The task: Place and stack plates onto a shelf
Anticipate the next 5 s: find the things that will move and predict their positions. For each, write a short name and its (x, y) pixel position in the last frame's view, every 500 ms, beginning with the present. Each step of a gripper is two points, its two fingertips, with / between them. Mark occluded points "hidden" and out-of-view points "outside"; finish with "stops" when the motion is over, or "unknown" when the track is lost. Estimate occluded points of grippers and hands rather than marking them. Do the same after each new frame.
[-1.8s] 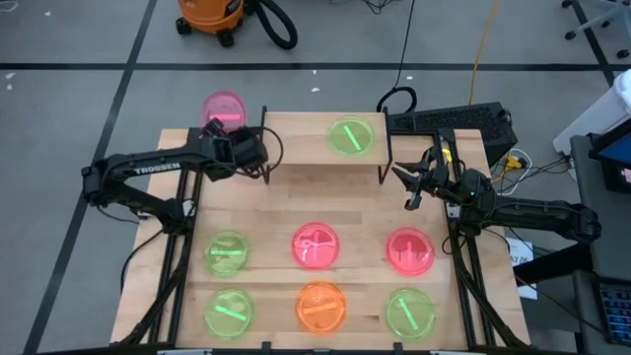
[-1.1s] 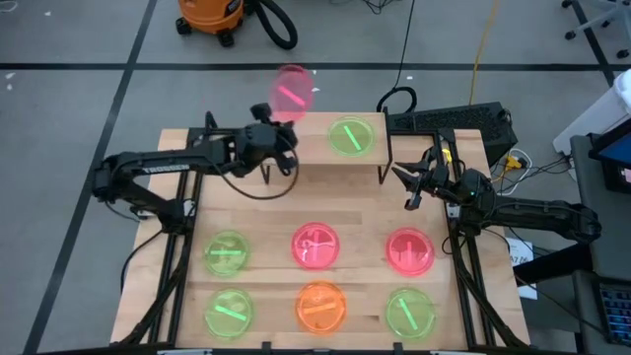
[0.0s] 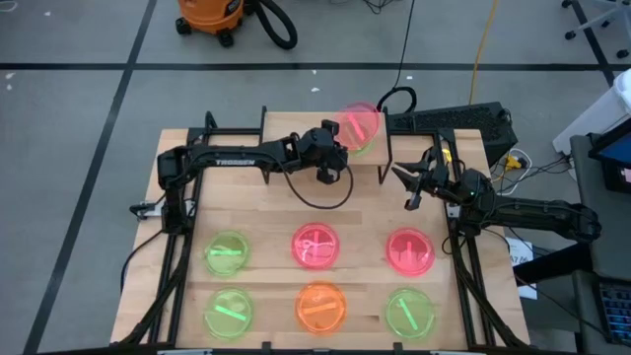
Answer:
robot's left gripper: (345, 148)/(345, 148) (343, 146)/(343, 150) (340, 141)/(340, 145) (324, 130)/(325, 134) (310, 150)/(311, 155) (304, 145)/(307, 150) (304, 146)/(307, 150) (301, 141)/(304, 146) (299, 139)/(302, 144) (299, 140)/(302, 144) (303, 155)/(306, 159)

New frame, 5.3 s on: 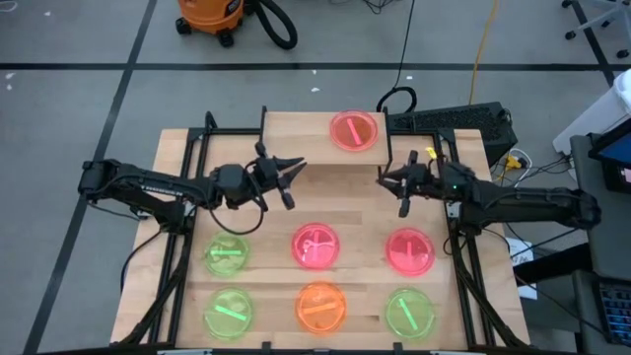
pink translucent plate: (409, 251) (409, 251) (409, 251) (409, 251) (409, 251) (409, 251) (409, 251) (409, 251) (411, 247) (411, 243) (398, 242)
robot's left gripper: (304, 159)/(306, 163) (297, 159)/(299, 164) (296, 170)/(298, 174) (296, 173)/(298, 178) (296, 173)/(298, 178) (295, 172)/(298, 177) (296, 174)/(298, 178) (296, 174)/(298, 179) (296, 175)/(298, 180) (297, 179)/(298, 184) (297, 182)/(298, 187)
robot's right gripper: (376, 179)/(377, 175) (368, 186)/(369, 181) (365, 190)/(366, 186) (371, 198)/(373, 194) (386, 220)/(387, 216) (381, 245)/(382, 241) (393, 264)/(394, 259) (396, 273)/(397, 269) (401, 268)/(402, 264) (404, 262)/(404, 262) (389, 247)/(389, 247)

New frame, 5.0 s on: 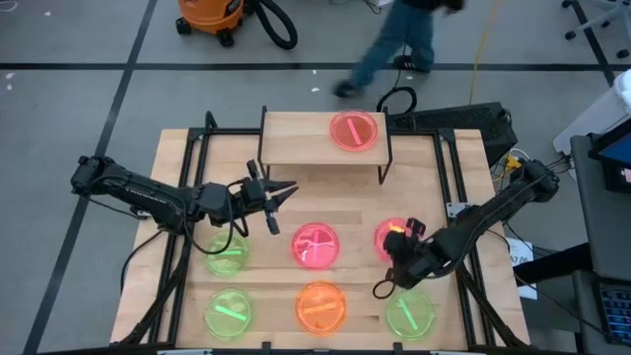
pink translucent plate: (398, 242) (397, 242) (397, 242) (397, 242) (397, 242) (397, 242) (397, 242) (391, 232) (382, 220) (371, 186) (365, 148)
robot's right gripper: (389, 247)/(389, 247) (382, 247)/(382, 246) (385, 266)/(387, 256) (389, 272)/(390, 262) (393, 269)/(395, 259) (395, 266)/(396, 257) (398, 261)/(399, 256) (397, 255)/(397, 255) (381, 238)/(381, 238) (366, 203)/(366, 203) (357, 147)/(357, 147)

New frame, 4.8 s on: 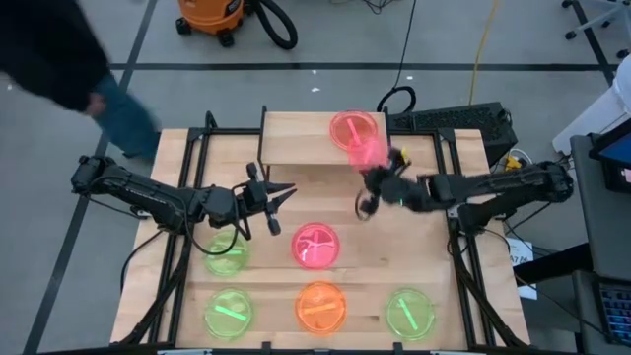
pink translucent plate: (368, 154) (360, 138) (354, 127) stops
robot's left gripper: (295, 185)/(297, 189) (295, 181)/(297, 186) (295, 178)/(297, 183) (295, 176)/(297, 180) (295, 176)/(297, 181) (296, 180)/(298, 185) (299, 205)/(300, 209) (258, 240)/(260, 244) (240, 269)/(242, 272) (244, 271)/(246, 275) (246, 269)/(247, 273)
robot's right gripper: (361, 167)/(361, 167) (352, 137)/(352, 137) (346, 141)/(346, 141) (344, 145)/(345, 142) (341, 144)/(345, 134) (368, 182)/(369, 171) (373, 207)/(373, 197) (376, 213)/(375, 203) (376, 214)/(376, 203) (378, 218)/(377, 207) (379, 220)/(378, 209)

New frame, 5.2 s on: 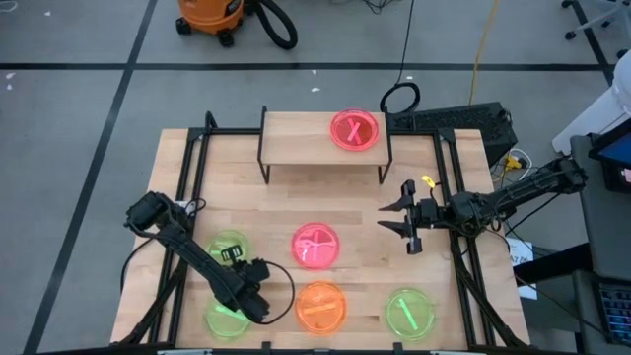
green translucent plate: (228, 253) (228, 253) (228, 253) (226, 251) (226, 246) (275, 216) (321, 173) (351, 142) (359, 124) stops
robot's left gripper: (244, 269)/(246, 273) (243, 268)/(245, 273) (239, 264)/(244, 274) (233, 259)/(237, 266) (233, 259)/(233, 260) (276, 239)/(276, 239) (316, 192)/(316, 192) (346, 165)/(346, 165) (344, 141)/(344, 141) (344, 145)/(344, 145) (344, 139)/(342, 142)
robot's right gripper: (379, 221)/(378, 210) (379, 221)/(378, 210) (379, 221)/(378, 210) (379, 221)/(378, 211) (379, 221)/(378, 210) (380, 220)/(379, 209) (390, 216)/(389, 205) (409, 208)/(408, 195) (407, 208)/(407, 196) (405, 203)/(405, 191) (405, 203)/(405, 191)

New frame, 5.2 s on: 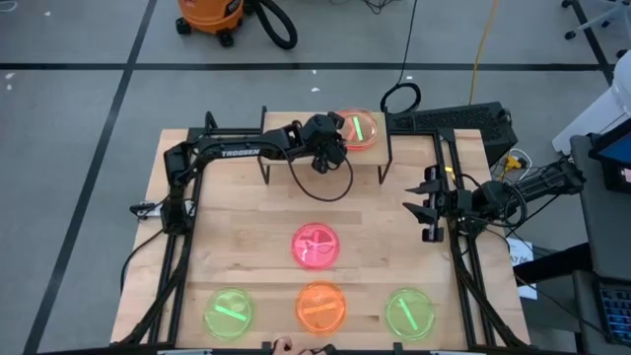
robot's left gripper: (344, 139)/(342, 142) (339, 135)/(338, 138) (341, 135)/(338, 143) (326, 133)/(326, 143) (318, 164)/(317, 174) (311, 175)/(311, 185) (310, 186)/(310, 196) (311, 189)/(311, 200) (311, 194)/(311, 204) stops
robot's right gripper: (405, 203)/(405, 191) (403, 204)/(403, 193) (403, 204)/(403, 193) (399, 207)/(399, 196) (388, 209)/(388, 199) (384, 214)/(384, 204) (381, 224)/(382, 214) (376, 234)/(377, 225) (373, 236)/(373, 227) (374, 240)/(375, 231) (376, 237)/(378, 229)

